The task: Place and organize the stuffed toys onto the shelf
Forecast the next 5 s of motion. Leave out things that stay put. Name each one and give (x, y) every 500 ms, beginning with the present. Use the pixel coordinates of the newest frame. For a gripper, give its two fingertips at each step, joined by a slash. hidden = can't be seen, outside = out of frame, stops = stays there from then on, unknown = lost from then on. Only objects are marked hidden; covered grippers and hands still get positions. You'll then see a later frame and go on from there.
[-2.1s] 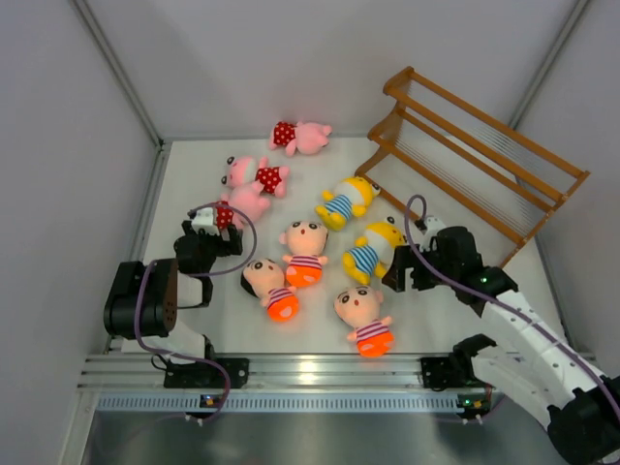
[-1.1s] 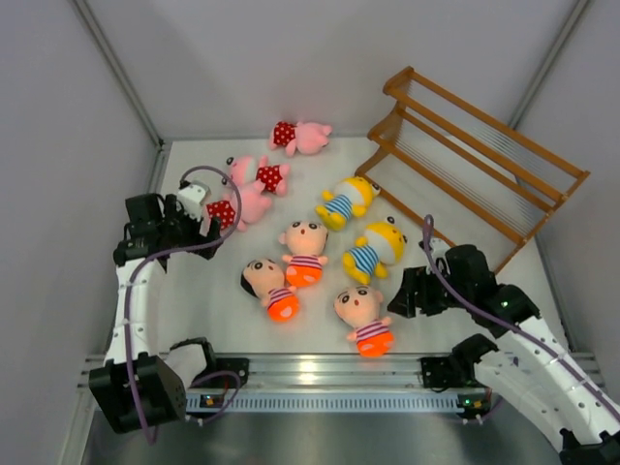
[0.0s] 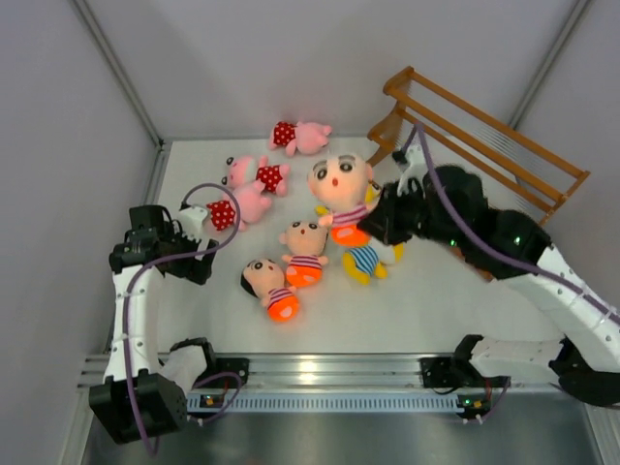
boy doll with orange shorts: (343, 197) (429, 65) (445, 78) (437, 89) stops
boy doll with orange shorts: (304, 252) (304, 252) (304, 252) (304, 252) (304, 252) (304, 252) (304, 252) (305, 230) (306, 190) (431, 114) (481, 115)
robot's left gripper: (179, 260)/(210, 273) (184, 259)/(215, 272) (189, 260)/(219, 274) (191, 262)/(221, 275) stops
robot's right gripper: (361, 222)/(362, 222) (427, 95)/(428, 95) (437, 97)/(437, 98) (436, 103)/(440, 110) (433, 94)/(449, 116) (441, 110)/(470, 117) (323, 275)/(335, 246) (302, 274)/(308, 249) (306, 242)/(307, 241) (439, 116)/(440, 115) (478, 120)/(479, 119)

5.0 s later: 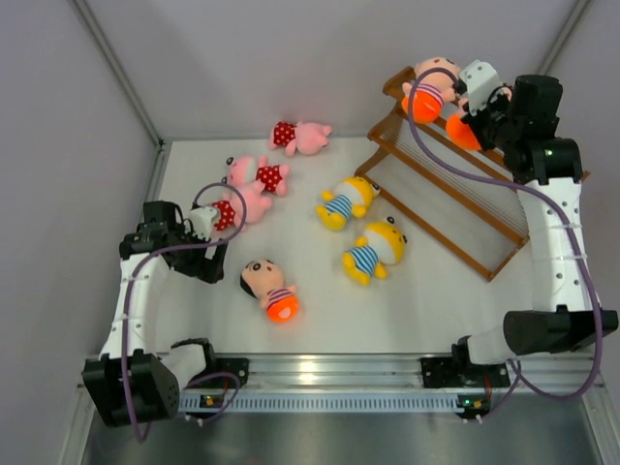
boy doll with orange shorts: (269, 289) (269, 289) (269, 289) (269, 289) (269, 289) (285, 259) (287, 254) (312, 224) (447, 114) (534, 110) (536, 127)
robot's left gripper: (193, 264)/(223, 276) (194, 265)/(223, 276) (194, 265)/(223, 276) (213, 250)/(237, 265) (253, 267)/(261, 277) (269, 245)/(270, 245) (271, 244)/(271, 244) (255, 216)/(273, 241) (241, 210)/(263, 238) (241, 219)/(263, 246) (243, 220)/(265, 247)
robot's right gripper: (478, 122)/(479, 121) (477, 115)/(478, 114) (472, 124)/(481, 115) (465, 130)/(498, 99) (419, 150)/(450, 111) (344, 264)/(346, 223) (309, 295)/(303, 271) (316, 240)/(316, 239) (461, 132)/(462, 131) (528, 129)/(529, 128) (528, 145)/(529, 144)

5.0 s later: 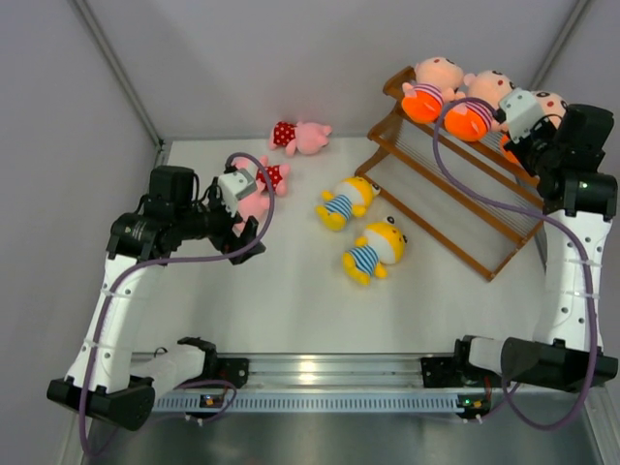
yellow plush with blue stripes: (374, 251) (374, 251) (374, 251) (374, 251) (374, 250) (376, 248) (379, 222) (390, 174) (406, 156) (420, 142) (423, 141)
robot's left gripper: (243, 220)/(265, 247) (244, 220)/(265, 247) (244, 220)/(265, 247) (241, 224)/(263, 250) (227, 245)/(252, 264) stops
robot's right gripper: (529, 145)/(530, 144) (520, 152)/(529, 145) (514, 149)/(547, 127) (477, 147)/(512, 117) (361, 282)/(377, 256) (360, 277)/(371, 262) (360, 241)/(360, 240) (387, 179)/(388, 179) (411, 149)/(411, 148) (419, 150)/(419, 149) (417, 158)/(418, 146)

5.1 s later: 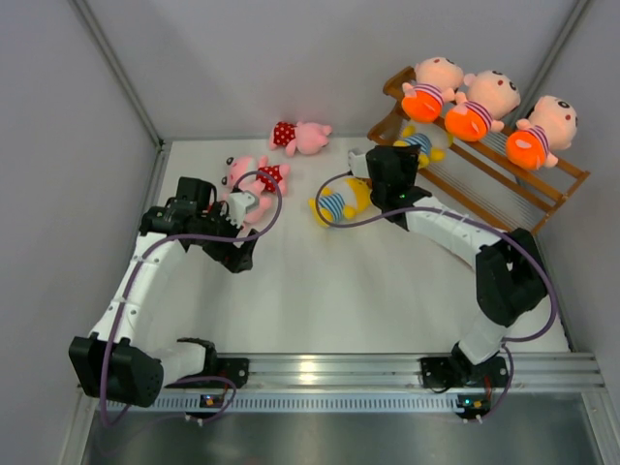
yellow plush with blue stripes: (340, 201) (340, 201) (340, 201) (345, 202) (347, 209) (378, 218) (426, 205) (460, 193) (482, 183) (485, 179) (486, 177)
robot's left gripper: (228, 246)/(251, 266) (228, 246)/(251, 266) (209, 247)/(236, 259) (198, 254)/(227, 264) (202, 254)/(230, 263) stops
robot's right gripper: (414, 161)/(416, 146) (405, 171)/(409, 143) (328, 200)/(351, 175) (322, 228)/(338, 211) (342, 219)/(343, 218) (386, 223)/(387, 221) (456, 201)/(456, 200) (491, 196)/(492, 195) (502, 202)/(503, 202) (495, 206)/(496, 206) (497, 206)/(499, 206)

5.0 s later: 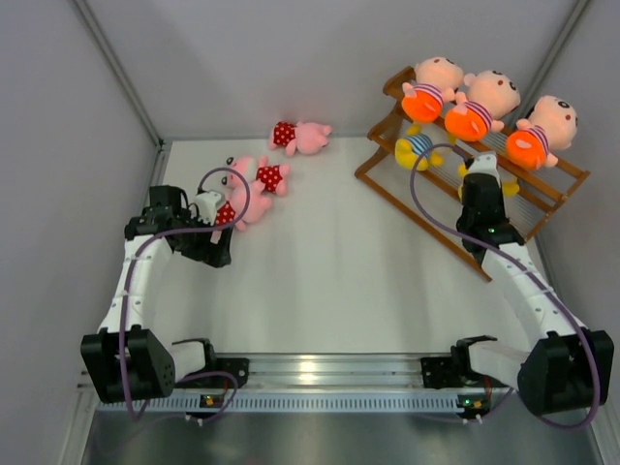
pink plush in polka-dot dress: (240, 206) (240, 206) (241, 205) (242, 203) (264, 196) (302, 188) (302, 183) (303, 185) (322, 195) (364, 204) (387, 184)
robot's left gripper: (202, 250)/(230, 261) (200, 245)/(228, 257) (224, 205)/(248, 224) (249, 194)/(259, 206) (279, 179)/(280, 180) (305, 174)/(305, 175) (303, 168)/(303, 168) (301, 168)/(303, 171) (263, 173)/(286, 184) (237, 192)/(263, 207) (236, 193)/(263, 208)
robot's right gripper: (498, 205)/(499, 205) (485, 202)/(511, 200) (475, 204)/(504, 199) (470, 209)/(499, 203) (433, 209)/(459, 194) (330, 239)/(343, 209) (289, 226)/(307, 199) (297, 205)/(299, 204) (337, 240)/(338, 239) (369, 239)/(370, 239) (384, 225)/(388, 225)

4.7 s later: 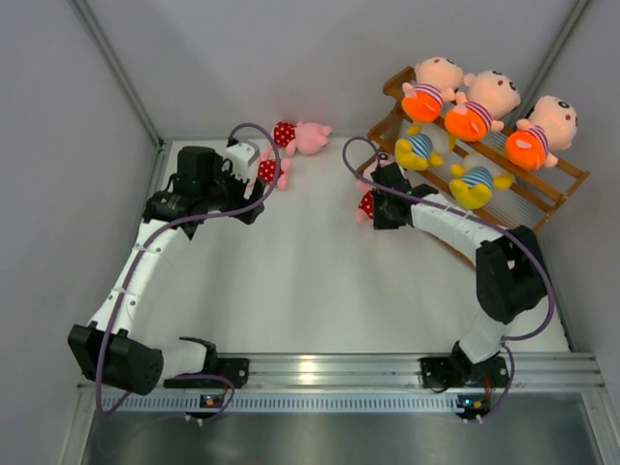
pink plush in polka-dot dress: (379, 189) (391, 182) (399, 178) (404, 177) (407, 177) (408, 174) stops
pink plush in polka-dot dress: (257, 169) (257, 169) (257, 169) (257, 169) (257, 169) (257, 169) (257, 169) (257, 168) (258, 174) (273, 213) (282, 235)
robot's left gripper: (236, 192)/(263, 207) (236, 193)/(262, 208) (237, 193)/(263, 209) (238, 193)/(263, 209) (236, 192)/(262, 209) (239, 191)/(264, 208) (242, 189)/(267, 203) (227, 163)/(253, 168) (250, 168)/(250, 168) (258, 206)/(259, 206) (277, 227)/(277, 227)
robot's right gripper: (378, 226)/(380, 226) (386, 221)/(391, 222) (387, 217)/(400, 219) (382, 217)/(401, 209) (388, 213)/(400, 202) (391, 190)/(393, 187) (387, 193)/(398, 179) (386, 183)/(401, 170) (378, 191)/(399, 173) (339, 220)/(349, 188) (308, 272)/(303, 237)

